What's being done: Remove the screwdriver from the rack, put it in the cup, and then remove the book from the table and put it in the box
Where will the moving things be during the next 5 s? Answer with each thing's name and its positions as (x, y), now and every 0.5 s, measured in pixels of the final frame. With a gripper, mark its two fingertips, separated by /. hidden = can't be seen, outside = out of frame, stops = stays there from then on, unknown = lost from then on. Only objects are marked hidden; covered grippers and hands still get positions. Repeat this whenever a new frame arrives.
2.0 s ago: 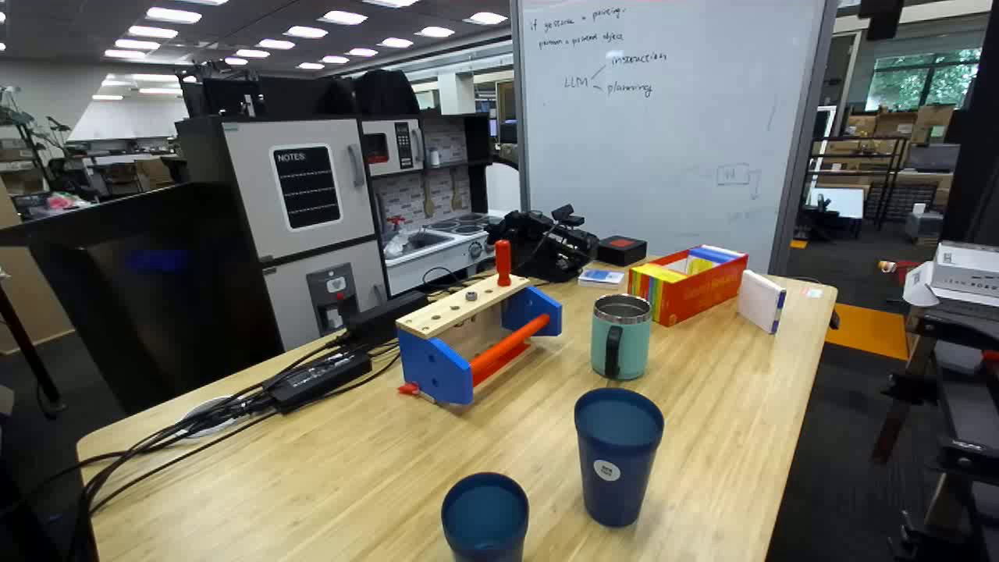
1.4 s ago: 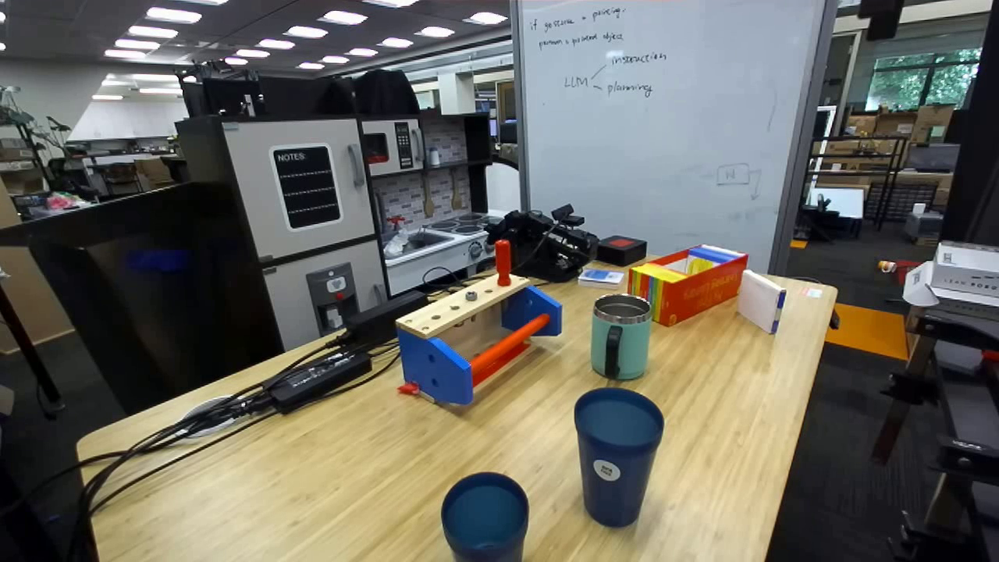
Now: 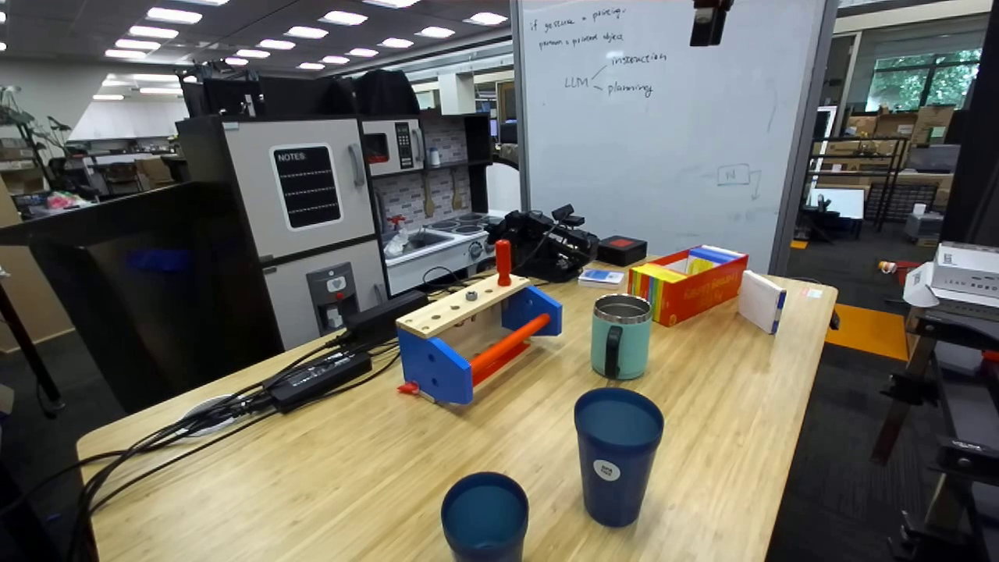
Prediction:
gripper: (709, 43)/(700, 45) (615, 74)/(600, 73) (602, 89)/(586, 88) (592, 108)/(575, 110) (551, 178)/(535, 180) (523, 195)/(510, 192) (518, 220)/(508, 219) (510, 237)/(496, 240) (520, 247)/(499, 255) (519, 256)/(499, 264) (511, 263)/(503, 266)

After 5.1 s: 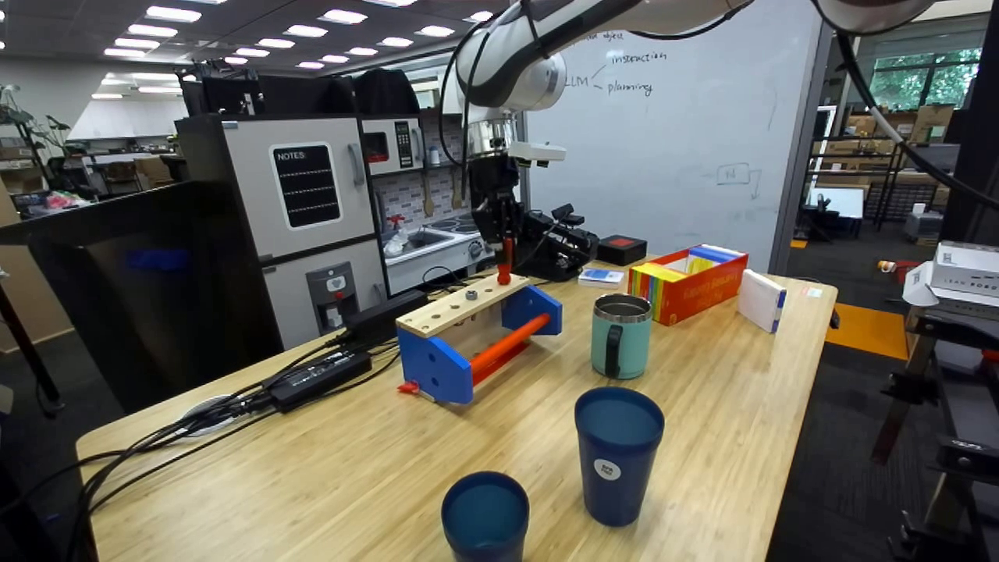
red-handled toy screwdriver: (504, 278) (501, 257) (498, 232) (497, 232) (509, 274) (552, 287) (626, 265) (689, 239) (700, 208) (668, 235) (634, 281)
gripper: (511, 262)/(504, 265) (506, 233)/(499, 235) (502, 182)/(495, 182) (502, 222)/(493, 222) (515, 259)/(503, 259) (556, 289)/(544, 290) (617, 274)/(607, 276) (709, 220)/(704, 222) (717, 189)/(712, 189) (682, 218)/(678, 219) (648, 265)/(643, 266)

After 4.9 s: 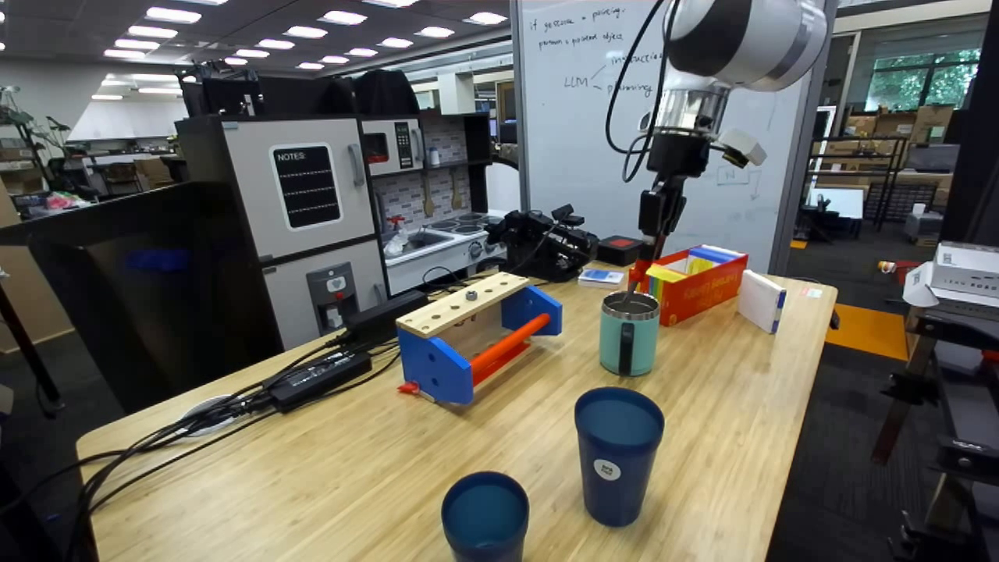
red-handled toy screwdriver: (638, 275) (622, 310) (632, 326) stops
gripper: (652, 258)/(647, 259) (630, 294)/(622, 297) (640, 288)/(624, 292) (703, 263)/(688, 261) (773, 255)/(744, 249) (817, 247)/(776, 250) (820, 229)/(782, 239) (814, 219)/(767, 225) (807, 228)/(761, 235) (790, 247)/(750, 257) (779, 271)/(742, 280)

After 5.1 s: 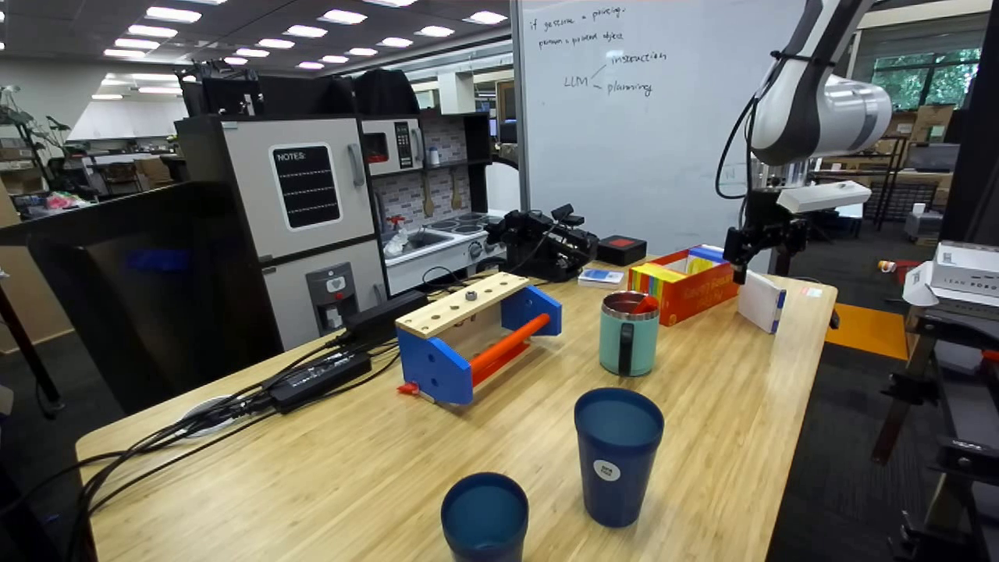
small white book with blue spine: (762, 301) (762, 301) (758, 301) (765, 287) (784, 236) (768, 177) (746, 165) (737, 167) (702, 172) (670, 190) (686, 204)
gripper: (779, 274)/(742, 282) (787, 296)/(750, 304) (772, 306)/(754, 310) (774, 296)/(767, 297) (801, 243)/(794, 245) (777, 177)/(772, 180) (754, 166)/(749, 169) (754, 169)/(750, 171) (710, 175)/(706, 177) (677, 195)/(674, 196) (702, 209)/(700, 210)

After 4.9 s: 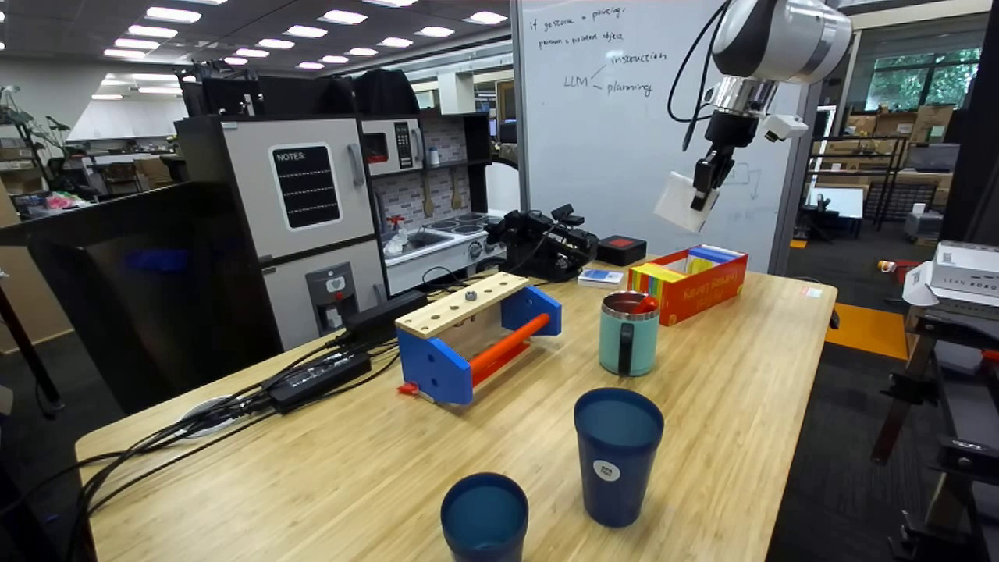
small white book with blue spine: (685, 203) (693, 213) (698, 222) (693, 209) (693, 209) (697, 213) (700, 223) (699, 234) (699, 241) (699, 250) (698, 261)
gripper: (700, 208)/(698, 209) (706, 217)/(704, 218) (715, 228)/(712, 229) (707, 211)/(704, 212) (707, 211)/(704, 212) (709, 214)/(706, 215) (720, 230)/(717, 231) (715, 239)/(712, 240) (713, 243)/(709, 244) (715, 253)/(711, 255) (722, 251)/(708, 255)

